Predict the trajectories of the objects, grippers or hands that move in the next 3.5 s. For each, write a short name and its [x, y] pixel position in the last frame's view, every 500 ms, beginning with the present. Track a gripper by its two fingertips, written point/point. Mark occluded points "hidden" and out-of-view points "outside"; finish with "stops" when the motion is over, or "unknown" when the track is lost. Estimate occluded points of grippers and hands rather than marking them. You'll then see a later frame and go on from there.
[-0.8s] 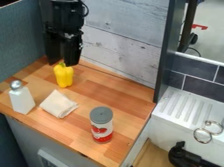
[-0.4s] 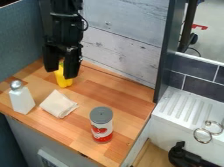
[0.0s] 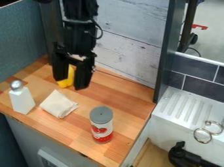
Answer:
red and white tomato can: [101, 125] [101, 125] [101, 125] [101, 125] [103, 109] [104, 91] [106, 85] [107, 82]
black robot gripper: [60, 79]/[81, 89] [74, 102]/[97, 112] [74, 119]/[98, 129] [74, 136]/[98, 146] [80, 119]/[103, 128] [86, 94]/[107, 102] [91, 81]/[110, 88] [93, 73]/[112, 81]

